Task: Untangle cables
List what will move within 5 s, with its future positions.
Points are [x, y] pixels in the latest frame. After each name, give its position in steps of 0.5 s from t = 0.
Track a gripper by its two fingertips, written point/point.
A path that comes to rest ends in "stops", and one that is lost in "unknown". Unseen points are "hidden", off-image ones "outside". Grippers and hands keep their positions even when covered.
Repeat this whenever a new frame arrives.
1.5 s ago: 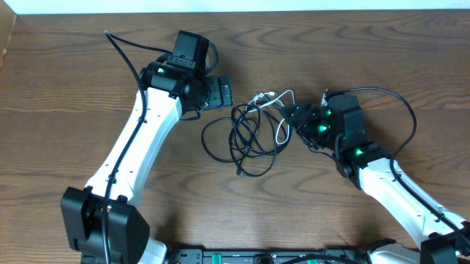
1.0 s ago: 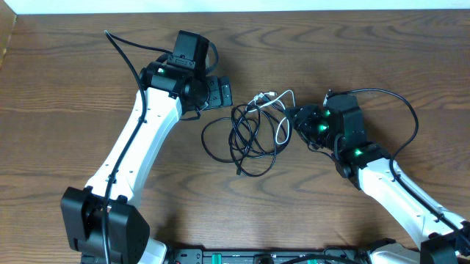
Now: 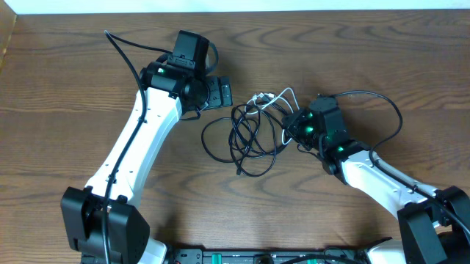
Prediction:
white cable: [277, 109] [322, 111] [367, 112] [402, 113] [400, 111] [398, 109] [396, 109] stops
robot's right gripper: [284, 118]/[284, 118] [301, 87]/[301, 87] [395, 66]/[395, 66] outside [446, 67]/[446, 67] [417, 111]/[423, 114] [399, 105]/[435, 124] [377, 109]/[377, 109] [311, 120]/[326, 124] [279, 143]/[295, 146] [281, 141]/[297, 145]

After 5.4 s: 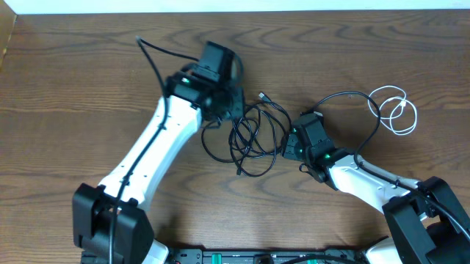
long black cable: [243, 139] [242, 138] [241, 136] [239, 134] [232, 134] [229, 135] [210, 135] [198, 143] [221, 152] [237, 154] [245, 155]
short black cable: [261, 130] [261, 130] [260, 132] [259, 135] [254, 145] [272, 159] [298, 158] [307, 153] stops
robot's left gripper: [234, 107]/[237, 107] [242, 125]/[246, 124] [238, 109]/[239, 109] [224, 79]/[225, 80] [217, 74]/[219, 76] [199, 78]/[201, 80] [151, 67]/[154, 67] [96, 87]/[98, 86] [195, 89]/[196, 89] [238, 131]/[240, 130] [254, 141]/[268, 141]
robot's right gripper: [283, 140]/[299, 144] [287, 140]/[300, 143] [272, 141]/[292, 145] [263, 123]/[275, 120] [244, 132]/[259, 130] [290, 157]/[290, 157] [336, 149]/[336, 149] [344, 148]/[344, 148] [342, 148]/[343, 149] stops

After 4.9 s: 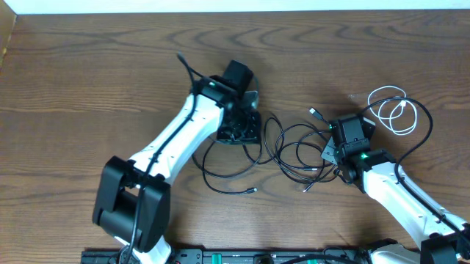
long black cable: [245, 155] [245, 155] [247, 155] [248, 155] [251, 149] [257, 137] [246, 129] [222, 125] [227, 119] [246, 121] [254, 118]
short black cable: [307, 153] [307, 153] [307, 153] [307, 153] [304, 151] [298, 148] [274, 141] [239, 131] [241, 133] [251, 138] [258, 140]
robot's left gripper: [252, 141]/[262, 141] [253, 135]/[276, 139] [256, 145]/[282, 152] [263, 140]/[290, 148] [276, 152]/[281, 153] [275, 127]/[276, 127] [236, 85]/[238, 85] [214, 82]/[215, 82] [234, 82]/[235, 82] [272, 98]/[273, 99] [275, 98]/[276, 99]
robot's right gripper: [339, 148]/[340, 148] [338, 148]/[340, 149] [337, 147]/[340, 149] [337, 147]/[340, 149] [335, 147]/[339, 150] [335, 148]/[338, 150] [335, 148]/[338, 150] [296, 136]/[317, 141] [279, 137]/[297, 137] [278, 123]/[293, 128] [278, 125]/[293, 131]

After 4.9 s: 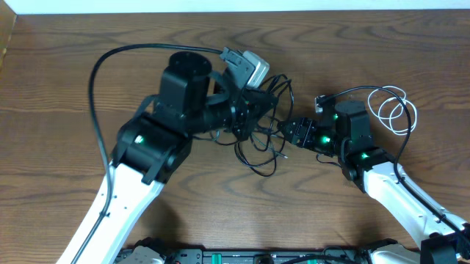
long black cable: [254, 120] [254, 113] [246, 105] [215, 86] [200, 65] [195, 78] [192, 114] [188, 128] [183, 143] [182, 148] [177, 149]
short black cable: [258, 141] [257, 138] [253, 137] [241, 140] [234, 127] [246, 130] [246, 130] [246, 131] [246, 131] [254, 133] [257, 133]
robot's left gripper: [276, 97]/[277, 99] [270, 93]/[271, 94] [256, 78]/[257, 80] [204, 36]/[206, 36] [177, 17]/[179, 18] [183, 28]/[185, 29] [186, 64]/[188, 64] [180, 93]/[181, 92] [193, 122]/[195, 121] [197, 129]/[198, 129] [188, 133]/[219, 126]
robot's right gripper: [279, 125]/[293, 131] [274, 132]/[287, 138] [263, 143]/[280, 147] [253, 153]/[275, 152] [254, 163]/[274, 162] [253, 159]/[268, 159] [260, 163]/[278, 163] [255, 131]/[279, 130] [261, 138]/[275, 138] [288, 140]/[288, 140] [276, 123]/[292, 123]

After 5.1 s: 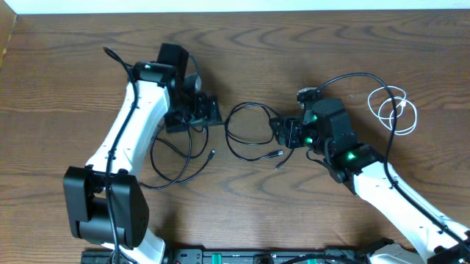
short black cable: [257, 133] [257, 133] [257, 133] [257, 133] [269, 150] [272, 155] [270, 155] [263, 155] [256, 161] [238, 162] [244, 145]
robot's left gripper: [190, 126]/[220, 119] [139, 93]/[173, 82] [100, 110]/[131, 88] stops
robot's right gripper: [270, 121]/[292, 119] [261, 129]/[278, 125] [238, 123]/[258, 115] [232, 146]/[255, 133] [255, 157]/[255, 157] [245, 162]/[256, 155] [227, 169]/[248, 154] [218, 178]/[232, 165] [224, 180]/[224, 180] [227, 166]/[227, 166] [250, 126]/[250, 126]

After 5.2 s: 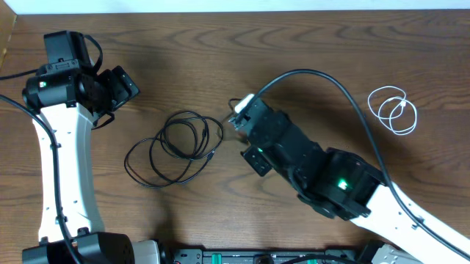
long black cable: [177, 148] [177, 148] [177, 148] [177, 148] [180, 150] [185, 155] stops
short black cable: [256, 133] [267, 146] [270, 148] stops
robot's right gripper: [249, 127]/[249, 127] [224, 139]/[250, 114] [187, 148]/[203, 125] [183, 165]/[200, 137] [197, 165]/[203, 156] [198, 179]/[212, 156] [189, 171]/[207, 144] [190, 171]/[208, 146] [189, 163]/[199, 149] [191, 171]/[205, 152] [194, 172]/[205, 157]

